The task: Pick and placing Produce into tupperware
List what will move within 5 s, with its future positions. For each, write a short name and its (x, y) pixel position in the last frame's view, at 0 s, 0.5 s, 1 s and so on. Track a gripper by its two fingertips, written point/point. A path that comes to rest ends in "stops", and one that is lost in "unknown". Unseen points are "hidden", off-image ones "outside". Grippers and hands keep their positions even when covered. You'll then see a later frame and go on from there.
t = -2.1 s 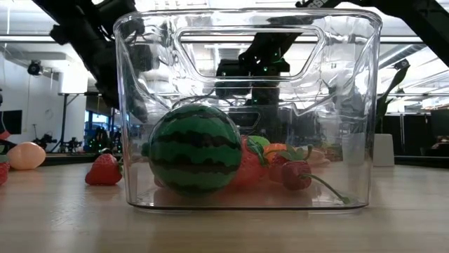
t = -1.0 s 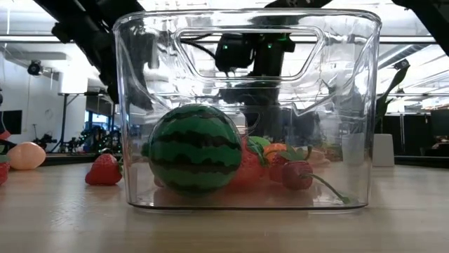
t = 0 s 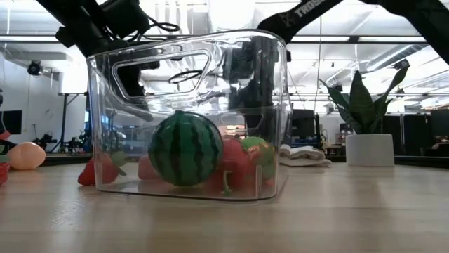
clear plastic bin: (189, 115) (176, 111) (173, 110) (173, 110) (173, 110) (173, 110) (173, 110) (173, 110) (173, 110) (173, 110) (225, 108)
toy watermelon: (185, 149) (194, 150) (204, 150) (214, 150) (215, 150) (215, 150) (215, 150) (215, 150) (215, 150) (216, 150) (279, 149)
yellow toy lemon: hidden hidden hidden (166, 157) (166, 157) (166, 157) (166, 157) (166, 157) (166, 157) (167, 157) (184, 157)
small pink toy fruit: (151, 167) (139, 168) (136, 169) (136, 169) (136, 169) (136, 169) (136, 169) (136, 169) (136, 169) (137, 169) (163, 171)
large toy strawberry: (226, 162) (228, 163) hidden hidden hidden hidden hidden hidden hidden hidden (262, 162)
robot's left gripper: (151, 116)/(149, 111) (150, 116)/(149, 110) (150, 116)/(149, 111) (150, 116)/(149, 111) (150, 116)/(149, 111) (150, 116)/(149, 111) (150, 116)/(149, 111) (147, 119)/(145, 115) (142, 114)/(137, 106) (132, 106)/(122, 93) (129, 120)/(113, 97)
robot's right gripper: (254, 143)/(265, 147) (254, 138)/(257, 141) (253, 141)/(273, 149) (243, 152)/(265, 158) (241, 159)/(262, 164) (242, 161)/(257, 164) (241, 156)/(253, 159) (210, 55)/(220, 66) (207, 43)/(222, 69) (196, 45)/(220, 71) (208, 8)/(230, 41)

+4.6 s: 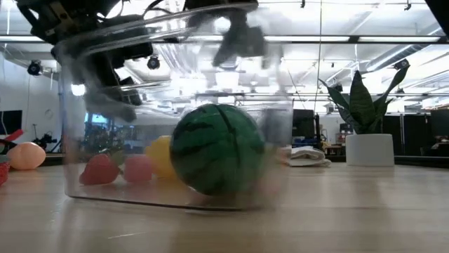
clear plastic bin: (173, 109) (244, 108) (248, 108) stops
toy watermelon: (217, 150) (302, 148) (286, 149) (305, 150) (309, 150) stops
yellow toy lemon: (167, 157) (191, 157) stops
small pink toy fruit: (138, 169) (172, 171) stops
robot's left gripper: (132, 115)/(122, 101) (125, 118)/(110, 97) (61, 117)/(56, 118) (43, 121)/(38, 126) (11, 135)/outside (96, 123)/(89, 128) (108, 111)/(98, 122) (73, 125)/(59, 135) (49, 132)/(38, 144) (37, 140)/(23, 153) (22, 147)/(6, 160)
robot's right gripper: (194, 34)/(217, 63) (224, 12)/(245, 42) (243, 10)/(262, 33) (236, 25)/(253, 42) (236, 26)/(254, 43) (245, 27)/(261, 43) (249, 24)/(264, 40) (249, 24)/(265, 40) (255, 22)/(271, 38) stops

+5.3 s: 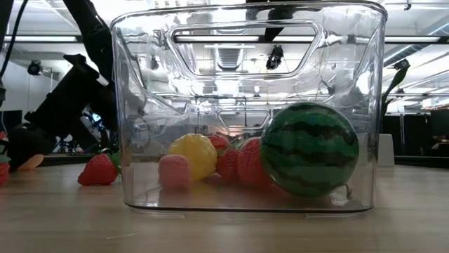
clear plastic bin: (248, 108) (248, 108) (248, 108) (248, 108) (248, 108) (248, 108) (248, 108) (248, 108) (256, 106) (261, 105) (261, 105)
toy watermelon: (309, 150) (309, 150) (309, 150) (309, 150) (311, 150) (311, 150) (312, 150) (312, 150) (321, 150) (327, 150) (328, 150)
toy peach: (25, 156) (32, 156) (147, 75) (197, 70) (241, 127) (237, 129) (234, 131) (231, 133) (233, 135) stops
large toy strawberry: (262, 162) (262, 162) (262, 162) (262, 162) (266, 162) (265, 162) (265, 162) (265, 162) (270, 162) stops
robot's left gripper: (27, 151)/(13, 165) (32, 152)/(22, 162) (147, 93)/(148, 84) (211, 77)/(212, 58) (225, 71)/(232, 38) (201, 70)/(202, 54) (206, 119)/(203, 115) (216, 136)/(207, 137) (223, 141)/(213, 142) (219, 149)/(205, 153) (231, 144)/(218, 150)
robot's right gripper: (253, 24)/(269, 39) (253, 24)/(269, 39) (262, 3)/(279, 16) outside outside/(324, 1) outside/(323, 2) outside/(326, 10) (306, 8)/(331, 18) (307, 11)/(332, 20) stops

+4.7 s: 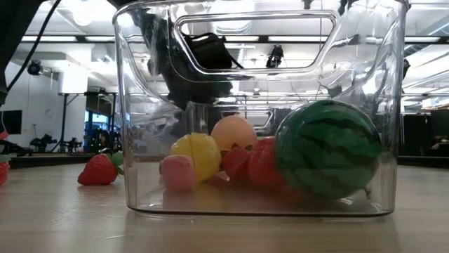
robot's left gripper: (222, 149)/(207, 154) (229, 153)/(216, 159) (227, 157)/(215, 163) (223, 160)/(215, 164) (223, 160)/(218, 163) (225, 142)/(221, 145) (220, 92)/(218, 93) (220, 141)/(217, 143) (227, 138)/(222, 141) (227, 152)/(223, 156) (225, 155)/(222, 158)

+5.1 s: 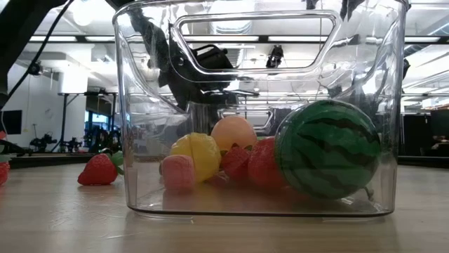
small dark red toy fruit: hidden hidden hidden hidden (217, 100) (207, 124) (201, 141) stops
robot's left gripper: (225, 155)/(222, 158) (224, 157)/(222, 158) (226, 131)/(225, 133) (210, 32)/(206, 27) (218, 82)/(220, 73) (153, 120)/(139, 122) (165, 148)/(155, 153) (168, 164)/(158, 167) (168, 169)/(164, 171) (171, 137)/(169, 138) (194, 32)/(191, 28)
robot's right gripper: (310, 16)/(336, 25) (310, 16)/(336, 25) (310, 16)/(336, 25) (313, 16)/(336, 24) (322, 4)/(344, 16) (323, 1)/(345, 13) (319, 4)/(344, 15) (319, 5)/(344, 15) (319, 5)/(344, 16) (319, 6)/(344, 16) (321, 0)/(339, 11)

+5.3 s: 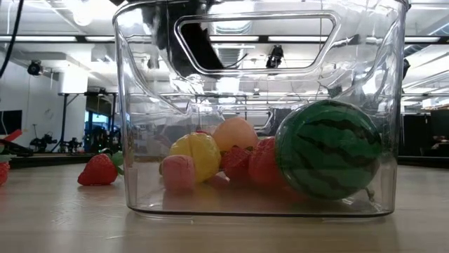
clear plastic bin: (261, 105) (261, 105) (261, 105) (261, 105) (246, 108) (219, 112) stops
toy watermelon: (328, 150) (328, 150) (328, 150) (328, 150) (311, 151) (276, 151) (279, 151) stops
toy peach: (235, 138) (235, 138) (235, 138) (235, 138) (225, 142) (199, 148) stops
yellow toy lemon: (195, 157) (195, 157) (195, 157) (195, 157) (183, 157) (161, 157) stops
small pink toy fruit: (178, 173) (178, 173) (178, 173) (178, 173) (168, 173) (146, 173) stops
large toy strawberry: (273, 162) (273, 162) (273, 162) (273, 162) (263, 163) (238, 164) stops
robot's left gripper: (217, 72)/(216, 68) (240, 56)/(239, 52) (235, 72)/(234, 69) (249, 109)/(250, 101) (209, 101)/(213, 84) (174, 80)/(171, 63) (140, 76)/(133, 62) (123, 122)/(105, 115) (132, 134)/(114, 131) (133, 144)/(114, 144) (137, 150)/(117, 149)
robot's right gripper: outside outside outside outside/(351, 22) (398, 32)/(374, 63) (385, 36)/(366, 62) (388, 35)/(369, 61) (383, 50)/(368, 74) (384, 52)/(368, 76) (374, 40)/(357, 65) (374, 42)/(357, 67)

